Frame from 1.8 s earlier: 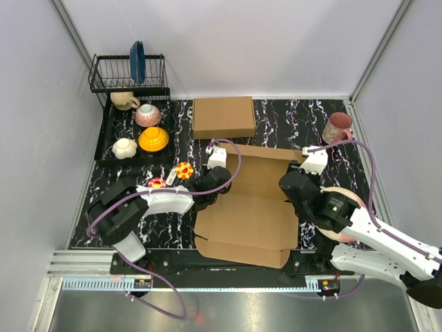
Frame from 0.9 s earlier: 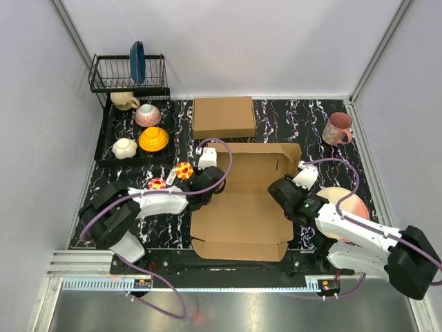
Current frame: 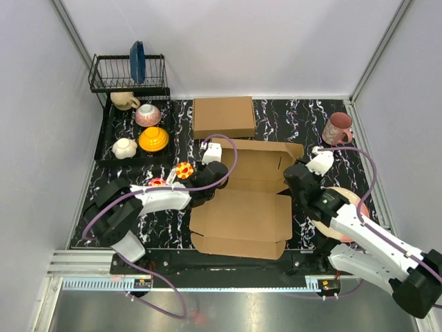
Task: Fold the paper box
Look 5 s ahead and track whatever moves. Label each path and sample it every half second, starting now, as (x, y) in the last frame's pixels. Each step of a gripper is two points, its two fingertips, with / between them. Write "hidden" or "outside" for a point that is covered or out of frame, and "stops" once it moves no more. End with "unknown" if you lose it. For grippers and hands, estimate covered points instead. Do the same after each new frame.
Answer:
robot's right gripper: (294, 171)/(308, 177) (299, 167)/(310, 172) (300, 162)/(312, 167) (293, 172)/(305, 176) (294, 173)/(296, 173) (296, 173)/(296, 173) (284, 171)/(284, 171) (276, 173)/(277, 173) (275, 178)/(287, 180) (297, 161)/(306, 163) (306, 175)/(311, 177)

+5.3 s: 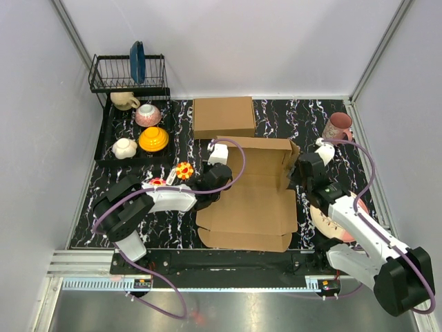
robot's left gripper: (215, 166)/(215, 166) (216, 165)/(216, 165) (218, 166)/(218, 166) (219, 166)/(219, 166) (218, 168)/(218, 168) (219, 168)/(219, 168) (215, 171)/(215, 171) (214, 169)/(214, 169) (212, 171)/(212, 171) (207, 173)/(213, 174) (207, 170)/(219, 172)
robot's right gripper: (293, 168)/(303, 173) (282, 164)/(295, 168) (281, 162)/(289, 164) (288, 162)/(288, 162) (285, 166)/(292, 168) (286, 170)/(286, 170) (280, 171)/(296, 174) (271, 170)/(290, 173) (273, 150)/(292, 155) (270, 146)/(287, 151) (272, 147)/(289, 152)

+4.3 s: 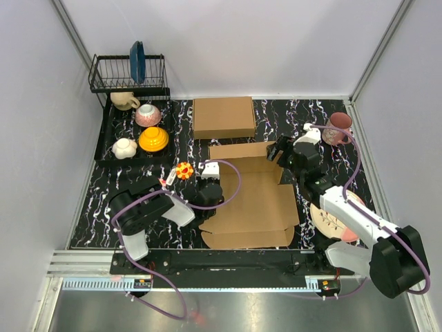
robot's left gripper: (211, 171)/(211, 171) (208, 171)/(219, 173) (199, 165)/(219, 168) (195, 152)/(210, 149) (212, 150)/(220, 148) (215, 148)/(217, 147) stops
robot's right gripper: (270, 146)/(286, 151) (272, 146)/(288, 151) (272, 147)/(289, 152) (272, 148)/(288, 153) (274, 148)/(288, 153) (275, 149)/(290, 154) (282, 146)/(299, 153) (285, 148)/(293, 151) (289, 149)/(294, 153) (289, 153)/(293, 159) (287, 153)/(291, 160)

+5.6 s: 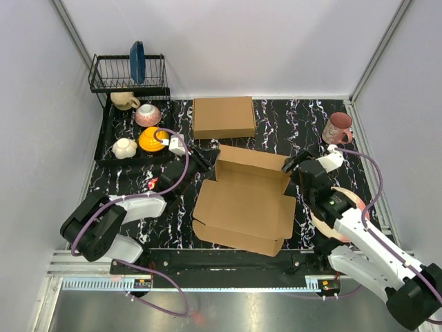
foldable brown cardboard box: (246, 200) (246, 200) (246, 199) (247, 199) (247, 199) (247, 199) (247, 199) (246, 199) (246, 190) (247, 156) (248, 123)
robot's left gripper: (213, 151)/(219, 150) (205, 152)/(216, 150) (193, 150)/(206, 147) (171, 155)/(184, 149) (169, 158)/(183, 153) (169, 159)/(183, 153) (169, 159)/(183, 153) (169, 158)/(182, 153) (162, 153)/(176, 147) (130, 131)/(142, 126) (155, 151)/(167, 146)
robot's right gripper: (288, 160)/(303, 170) (289, 145)/(310, 148) (252, 152)/(271, 139) (245, 175)/(248, 159) (247, 171)/(247, 156) (246, 160)/(248, 147) (252, 156)/(253, 148) (253, 152)/(253, 151) (251, 132)/(251, 132) (306, 119)/(306, 119) (283, 166)/(283, 166)

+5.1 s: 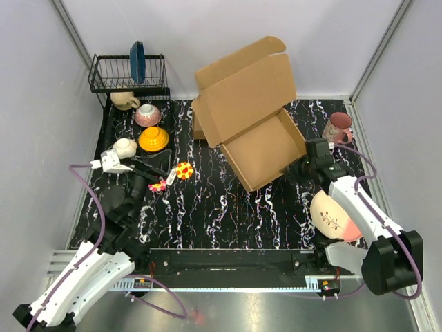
foldable brown cardboard box: (249, 116) (241, 131) (236, 139) stops
yellow and orange flower toy: (184, 170) (184, 170) (184, 170) (184, 170) (184, 170) (185, 170) (187, 170) (191, 168) (189, 152) (224, 140) (243, 157)
robot's left gripper: (158, 154)/(169, 149) (166, 166)/(178, 160) (166, 168)/(179, 161) (160, 164)/(180, 155) (169, 161)/(184, 153) (175, 168)/(186, 161) (177, 171)/(187, 164) (184, 168)/(186, 167) (181, 154)/(181, 154) (217, 128)/(217, 128) (239, 155)/(240, 155)
robot's right gripper: (282, 171)/(282, 171) (256, 185)/(256, 185) (256, 174)/(261, 186) (267, 168)/(277, 176) (271, 165)/(282, 169) (269, 164)/(280, 166) (269, 164)/(280, 167) (270, 166)/(280, 169) (270, 166)/(280, 169) (275, 160)/(286, 163) (280, 162)/(292, 165)

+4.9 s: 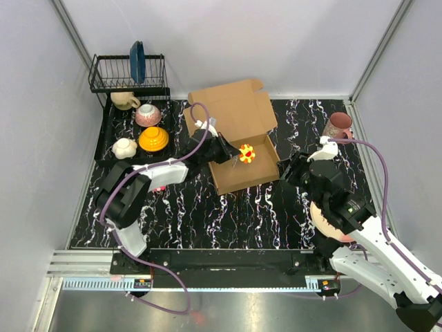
yellow and orange flower toy: (246, 154) (232, 166) (233, 166) (233, 166) (233, 166) (225, 170) stops
robot's left gripper: (240, 151)/(240, 151) (226, 153)/(239, 149) (191, 165)/(206, 160) (179, 168)/(194, 162) (174, 160)/(187, 152) (168, 156)/(181, 147) (167, 121)/(181, 112) (175, 106)/(187, 101) (179, 117)/(191, 113) (183, 116)/(191, 113) (190, 120)/(192, 119)
robot's right gripper: (279, 162)/(290, 164) (280, 163)/(293, 165) (277, 148)/(292, 150) (272, 149)/(286, 150) (273, 167)/(285, 168) (260, 179)/(273, 179) (264, 152)/(281, 154) (260, 147)/(278, 148) stops

